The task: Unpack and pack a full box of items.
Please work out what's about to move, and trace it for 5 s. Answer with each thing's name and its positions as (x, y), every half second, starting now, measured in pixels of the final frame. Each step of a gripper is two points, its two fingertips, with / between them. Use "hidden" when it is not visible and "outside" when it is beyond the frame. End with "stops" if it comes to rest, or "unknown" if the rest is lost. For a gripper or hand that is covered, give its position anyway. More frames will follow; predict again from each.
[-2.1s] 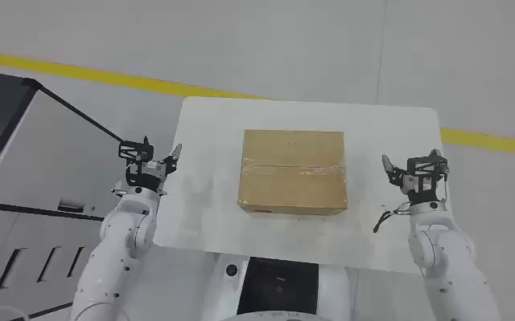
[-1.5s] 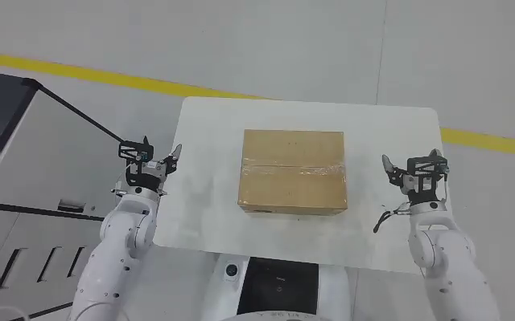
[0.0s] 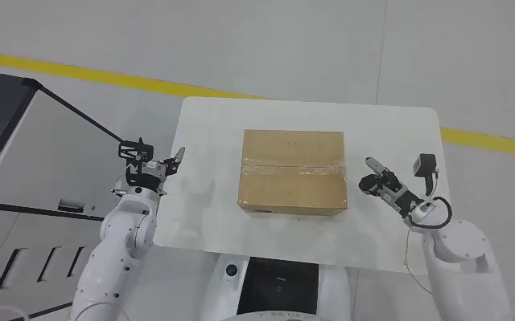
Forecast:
clear packing tape strip: (293, 168) (293, 168) (293, 168) (293, 168) (293, 167) (289, 165) (279, 161) (264, 158) (229, 150) (224, 153) (222, 152)
robot's right gripper: (368, 157)/(362, 179) (358, 155)/(358, 171) (363, 154)/(361, 172) (352, 158)/(352, 168) (351, 160)/(351, 160) (332, 143)/(332, 144) (315, 141)/(315, 141) (282, 141)/(282, 141) (211, 124)/(211, 124) (193, 118)/(193, 118) (188, 119)/(188, 119)

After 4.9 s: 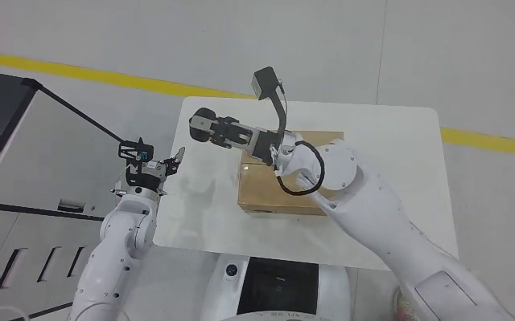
clear packing tape strip: (220, 151) (228, 158) (234, 169) (234, 170) stops
robot's left gripper: (139, 139)/(188, 149) (139, 139)/(188, 149) (134, 140)/(184, 150) (146, 162)/(191, 179) (183, 164)/(224, 187) (194, 164)/(235, 187) (203, 167)/(242, 192) (198, 161)/(240, 178) (193, 164)/(235, 180) (202, 171)/(242, 192) (201, 169)/(242, 189)
robot's right gripper: (188, 119)/(188, 119) (207, 104)/(209, 112) (283, 105)/(266, 120) (284, 104)/(267, 120) (393, 102)/(350, 119) (370, 117)/(333, 133) (369, 122)/(333, 137) (364, 126)/(330, 141) (358, 123)/(325, 140) (356, 125)/(323, 142) (353, 126)/(321, 143)

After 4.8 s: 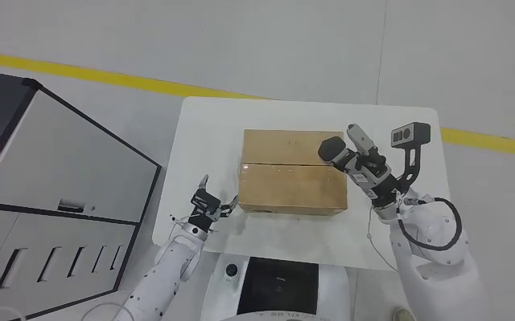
clear packing tape strip: (234, 173) (232, 174) (229, 174) (224, 171) (216, 168) (204, 166) (193, 163) (189, 162) (186, 160) (192, 161) (204, 164)
robot's left gripper: (205, 174)/(244, 197) (199, 168)/(239, 183) (216, 170)/(221, 172) (218, 171)/(219, 171) (194, 155)/(194, 156) (174, 151)/(174, 151) (154, 146)/(155, 146) (144, 142)/(144, 142) (136, 153)/(169, 147) (120, 161)/(168, 153) (132, 157)/(181, 152)
robot's right gripper: (355, 125)/(323, 142) (353, 125)/(322, 143) (350, 124)/(319, 142) (354, 125)/(322, 142) (354, 124)/(322, 142) (351, 122)/(319, 140) (353, 120)/(320, 138) (355, 120)/(322, 138) (358, 120)/(323, 138) (358, 120)/(322, 137) (373, 118)/(337, 136)

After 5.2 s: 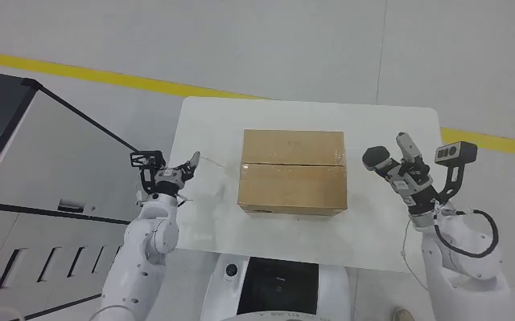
brown cardboard box: (293, 172) (293, 172) (293, 172) (293, 172) (293, 172) (294, 172) (290, 175) (286, 181) (285, 184) (284, 187) (284, 189)
robot's left gripper: (158, 153)/(202, 152) (175, 154)/(213, 154) (175, 146)/(208, 145) stops
robot's right gripper: (405, 133)/(368, 150) (385, 153)/(362, 168) (393, 146)/(370, 167) (386, 143)/(362, 167) (371, 147)/(353, 170) (368, 143)/(346, 166) (375, 164)/(340, 180) (344, 203)/(312, 213) (311, 227)/(298, 234) (302, 230)/(307, 230) (305, 230)/(313, 226)

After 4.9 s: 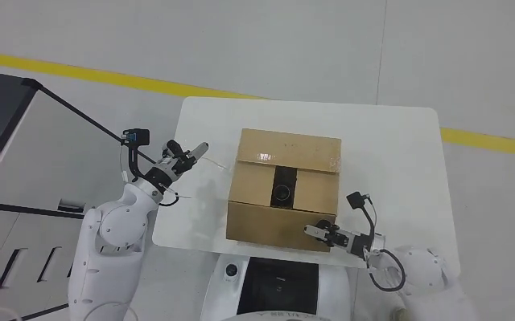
robot's left gripper: (177, 145)/(209, 144) (177, 145)/(209, 144) (177, 145)/(209, 144) (177, 145)/(209, 144) (177, 145)/(209, 144) (177, 145)/(209, 144) (193, 145)/(200, 137) (211, 143)/(211, 143) (216, 161)/(207, 135) (227, 169)/(204, 131) (223, 187)/(196, 147)
robot's right gripper: (305, 229)/(313, 226) (305, 230)/(313, 226) (305, 230)/(313, 226) (305, 230)/(313, 226) (305, 230)/(313, 226) (305, 230)/(313, 226) (306, 220)/(305, 221) (369, 181)/(369, 182) (372, 178)/(361, 184) (362, 170)/(361, 170) (344, 173)/(344, 173)

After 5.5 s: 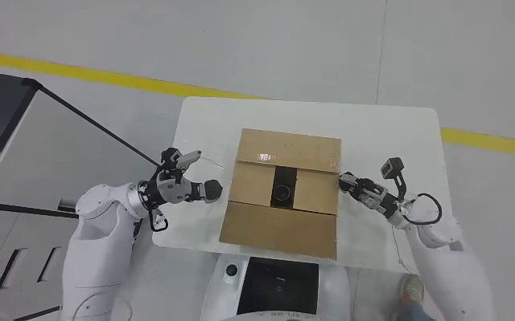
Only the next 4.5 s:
brown cardboard box: (283, 193) (284, 189) (285, 184) (285, 179) (283, 189) (282, 180) stops
robot's left gripper: (222, 190)/(197, 149) (221, 189)/(194, 149) (218, 191)/(191, 151) (218, 191)/(191, 151) (218, 191)/(191, 151) (221, 191)/(194, 151) (235, 174)/(210, 146) (255, 176)/(249, 158) (274, 178)/(270, 157) (289, 180)/(305, 173)
robot's right gripper: (339, 175)/(339, 175) (338, 158)/(338, 158) (340, 123)/(340, 123) (334, 110)/(334, 110) (329, 126)/(329, 127) (366, 97)/(365, 97) (400, 155)/(394, 157) (433, 150)/(381, 162) (434, 150)/(381, 162) (437, 165)/(386, 180)

